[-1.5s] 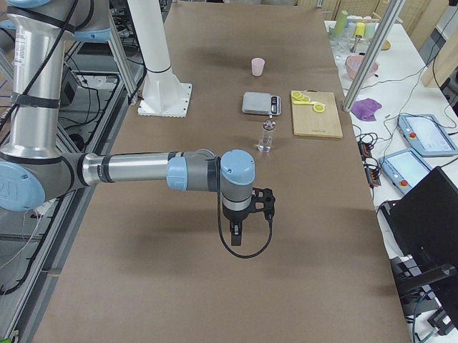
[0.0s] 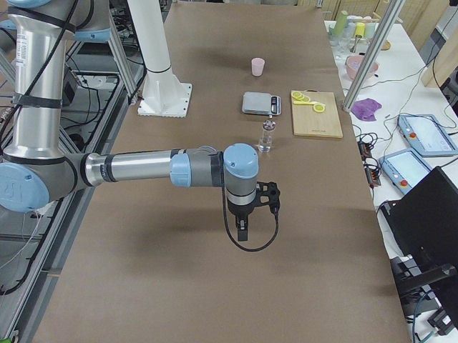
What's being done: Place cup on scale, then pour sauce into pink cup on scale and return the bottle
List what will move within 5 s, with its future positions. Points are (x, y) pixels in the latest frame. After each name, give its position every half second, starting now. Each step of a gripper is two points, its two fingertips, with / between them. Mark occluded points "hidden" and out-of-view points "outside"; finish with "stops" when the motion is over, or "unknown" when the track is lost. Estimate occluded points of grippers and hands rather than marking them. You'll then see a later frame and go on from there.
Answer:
left gripper: (243, 241)/(243, 237) (250, 236)/(250, 232) (258, 232)/(257, 228) (265, 225)/(263, 221) (267, 213)/(265, 208) (269, 200)/(267, 196) stops
right gripper: outside outside outside outside outside (266, 19)/(268, 16) (265, 33)/(266, 29) (262, 50)/(263, 46) (261, 60)/(261, 56) stops

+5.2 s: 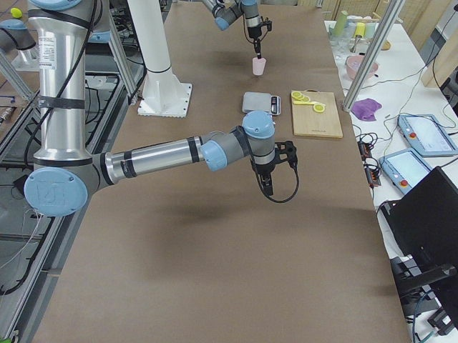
pink cup: (259, 66) (265, 69) (265, 74) (262, 80) (261, 86) (261, 89) stops
left gripper: (268, 197)/(267, 192) (270, 193)/(269, 189) (271, 188)/(271, 184) (272, 181)/(273, 177) (272, 179)/(273, 176) (272, 179)/(273, 177) (272, 180)/(273, 177) (272, 180)/(273, 177) (272, 178)/(274, 175) (272, 172)/(274, 169) (272, 164)/(276, 161)
right gripper: (259, 60)/(259, 58) (264, 62)/(264, 59) (264, 66)/(264, 64) (261, 73)/(261, 71) (261, 79)/(261, 76) (261, 82)/(261, 80) (261, 83)/(261, 80) (261, 84)/(260, 80) (261, 81)/(261, 77) (262, 71)/(263, 68) (267, 55)/(269, 52)

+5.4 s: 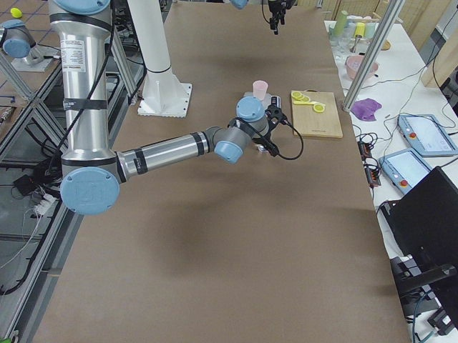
left gripper: (273, 156)/(278, 152) (273, 155)/(280, 152) (273, 154)/(282, 151) (270, 152)/(283, 152) (261, 150)/(283, 155) (255, 146)/(283, 155) (254, 140)/(281, 150) (253, 139)/(279, 149) (252, 138)/(277, 147) (251, 136)/(276, 145) (253, 135)/(276, 143)

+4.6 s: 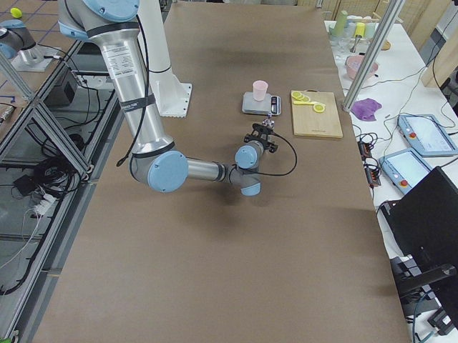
clear glass sauce bottle: (267, 135) (267, 135) (267, 135) (265, 134) (265, 133) (265, 131) (267, 130) (272, 131) (275, 127) (275, 118) (274, 109)
left gripper: (251, 136)/(276, 145) (254, 134)/(276, 142) (256, 133)/(275, 139) (257, 133)/(273, 138) (258, 132)/(273, 137) (258, 130)/(273, 135) (260, 129)/(274, 134) (265, 129)/(280, 135) (268, 126)/(283, 131) (268, 115)/(283, 120) (267, 105)/(282, 109)

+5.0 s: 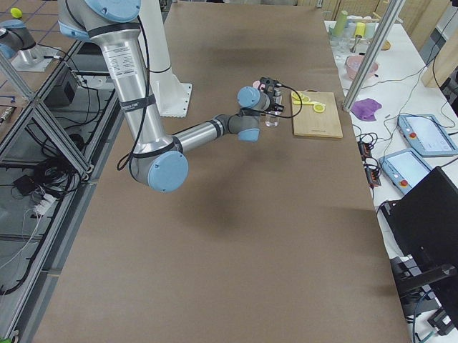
clear glass sauce bottle: (274, 108) (264, 102) (258, 98) stops
left gripper: (267, 104)/(282, 109) (258, 98)/(272, 102) (252, 94)/(266, 98) (252, 93)/(266, 96) (251, 93)/(266, 95) (252, 93)/(268, 95) (255, 92)/(271, 94) (256, 92)/(272, 94) (255, 93)/(271, 94) stops

